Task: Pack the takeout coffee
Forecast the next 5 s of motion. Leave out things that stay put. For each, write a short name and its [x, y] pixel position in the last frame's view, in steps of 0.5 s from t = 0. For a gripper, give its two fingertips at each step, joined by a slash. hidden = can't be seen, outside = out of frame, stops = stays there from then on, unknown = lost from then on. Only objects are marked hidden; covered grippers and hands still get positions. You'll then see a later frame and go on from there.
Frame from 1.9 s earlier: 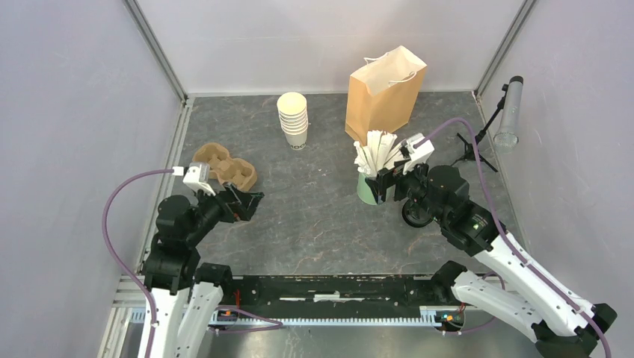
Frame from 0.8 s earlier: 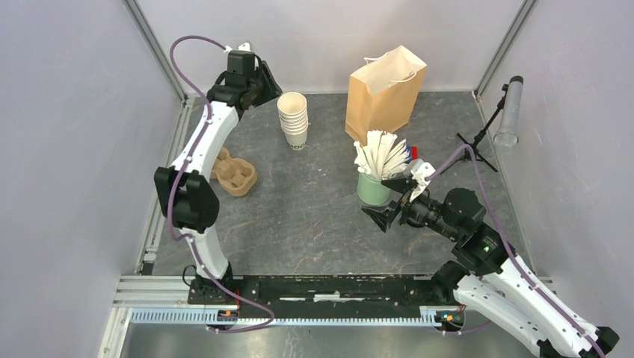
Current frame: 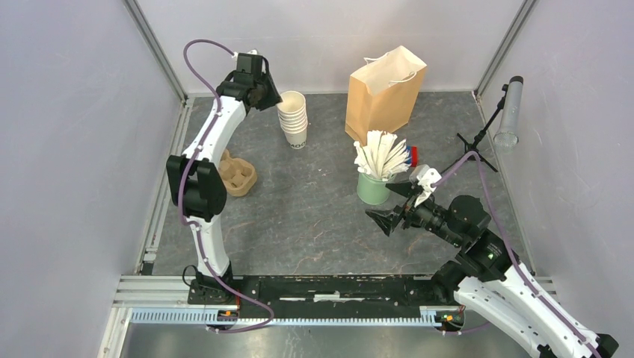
stack of white paper cups: [293, 121] [294, 121] [294, 121] [294, 121] [299, 122] [308, 132] [311, 151] [310, 162] [308, 161] stops
black paper cup with cream inside: [292, 108] [293, 107] [293, 107] [293, 107] [296, 108] [305, 118] [309, 137] [307, 148] stops
robot's left gripper: [275, 103]/[281, 100] [283, 95]/[286, 94] [276, 97]/[284, 95] [277, 104]/[282, 102] [283, 104]/[283, 104] [291, 113]/[291, 113] [300, 130]/[300, 130] [292, 144]/[292, 144] stops
robot's right gripper: [365, 209]/[384, 185] [363, 213]/[381, 189] [363, 213]/[381, 189] [363, 213]/[381, 190] [362, 214]/[380, 190] [361, 214]/[379, 191] [356, 203]/[376, 183] [330, 164]/[349, 152] [318, 155]/[335, 147] [318, 149]/[332, 143] [319, 147]/[333, 142]

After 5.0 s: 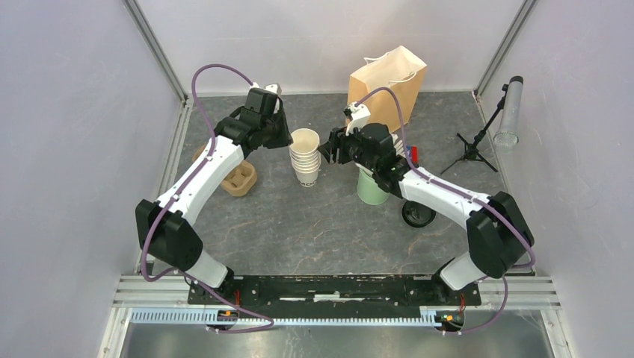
black paper cup with cream inside: [305, 146] [304, 145] [304, 142] [306, 135] [303, 131] [298, 128] [297, 152] [306, 204] [316, 222] stops
robot's left gripper: [290, 141]/[292, 141] [291, 141]/[291, 141] [292, 140]/[292, 140] [294, 130]/[294, 130] [288, 114]/[288, 114] [282, 112]/[282, 112] [277, 136]/[277, 136] [291, 199]/[291, 199] [299, 212]/[303, 212] [287, 187]/[311, 189] [266, 190]/[293, 195]
robot's right gripper: [319, 147]/[333, 142] [318, 147]/[331, 142] [318, 145]/[331, 141] [318, 146]/[331, 141] [318, 147]/[331, 142] [318, 147]/[331, 142] [337, 144]/[358, 132] [353, 171]/[377, 154] [359, 180]/[383, 163] [372, 197]/[396, 182] [396, 217]/[408, 214]

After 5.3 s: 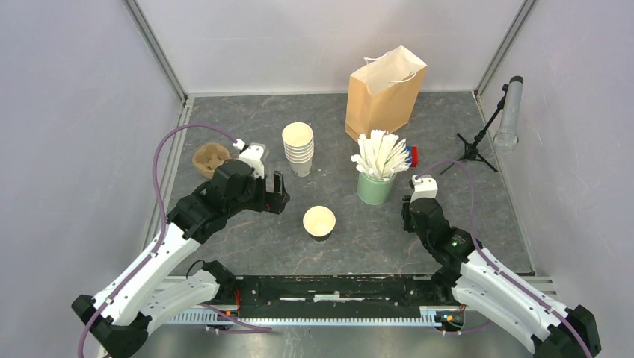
black plastic lid: [418, 212] [418, 212] [418, 212] [418, 212] [418, 211] [415, 209] [397, 212] [369, 223] [356, 223] stops
robot's left gripper: [261, 190]/[288, 196] [259, 191]/[286, 197] [259, 191]/[286, 197] [258, 191]/[285, 196] [257, 191]/[285, 197] [258, 191]/[285, 197] [284, 187]/[298, 213] [319, 188]/[318, 221] [352, 204]/[342, 237] [361, 213]/[351, 238] [356, 223]/[353, 231]
robot's right gripper: [401, 211]/[409, 210] [403, 211]/[407, 211] [403, 210]/[405, 210] [405, 210]/[405, 210] [407, 209]/[407, 209] [406, 205]/[406, 205] [387, 218]/[387, 218] [365, 226]/[365, 226] [359, 228]/[359, 228] stops

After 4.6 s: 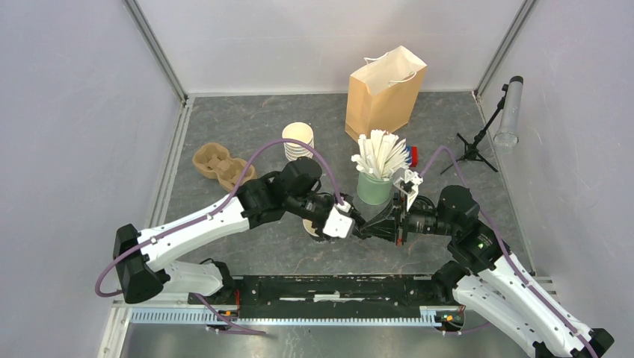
black plastic lid: [355, 222] [355, 219] [348, 202] [332, 187] [329, 186] [332, 192] [333, 194] [333, 197] [330, 207] [322, 220] [319, 223]
robot's left gripper: [360, 216]/[352, 236] [355, 224]/[353, 231] [348, 204]/[349, 211] [320, 182]/[324, 187] [323, 185]/[327, 188] [326, 192]/[330, 196] [328, 194]/[331, 198] [317, 186]/[335, 201] [284, 170]/[312, 177] [263, 188]/[284, 183] [272, 208]/[288, 202]
robot's right gripper: [359, 229]/[359, 229] [359, 225]/[359, 225] [360, 207]/[370, 189] [355, 198]/[373, 163] [334, 215]/[351, 180] [328, 214]/[343, 181] [328, 213]/[341, 183] [328, 213]/[341, 184] [328, 222]/[339, 196] [318, 230]/[330, 207] [316, 233]/[328, 210]

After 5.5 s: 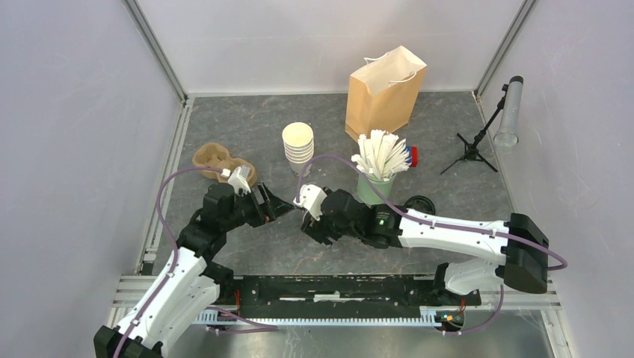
robot's left gripper: [277, 212]/[292, 206] [280, 212]/[294, 207] [284, 213]/[297, 209] [287, 215]/[299, 211] [288, 216]/[300, 212] [291, 215]/[300, 212] [293, 219]/[302, 216] [299, 216]/[306, 213] [298, 215]/[305, 213] [294, 210]/[306, 207] [307, 219]/[317, 217]
robot's right gripper: [314, 233]/[326, 210] [314, 231]/[326, 208] [313, 225]/[326, 203] [312, 228]/[325, 205] [313, 230]/[326, 207] [313, 232]/[327, 206] [316, 222]/[329, 200] [327, 212]/[335, 202] stops

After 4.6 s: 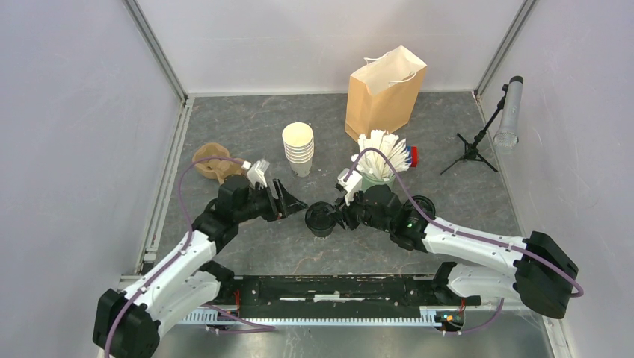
robot's left gripper: [295, 209]/[307, 206] [307, 218]/[317, 216] [307, 216]/[316, 215] [307, 215]/[315, 214] [308, 213]/[316, 212] [309, 213]/[317, 212] [310, 213]/[318, 212] [310, 212]/[317, 212] [310, 212]/[317, 212] [310, 211]/[317, 211] [313, 206]/[320, 207]
robot's right gripper: [329, 214]/[334, 208] [329, 215]/[333, 209] [330, 215]/[334, 210] [331, 216]/[334, 212] [330, 214]/[336, 207] [339, 211]/[345, 205] [335, 212]/[341, 206] [333, 214]/[338, 209] [336, 214]/[339, 211] [335, 215]/[339, 210] [337, 205]/[344, 199]

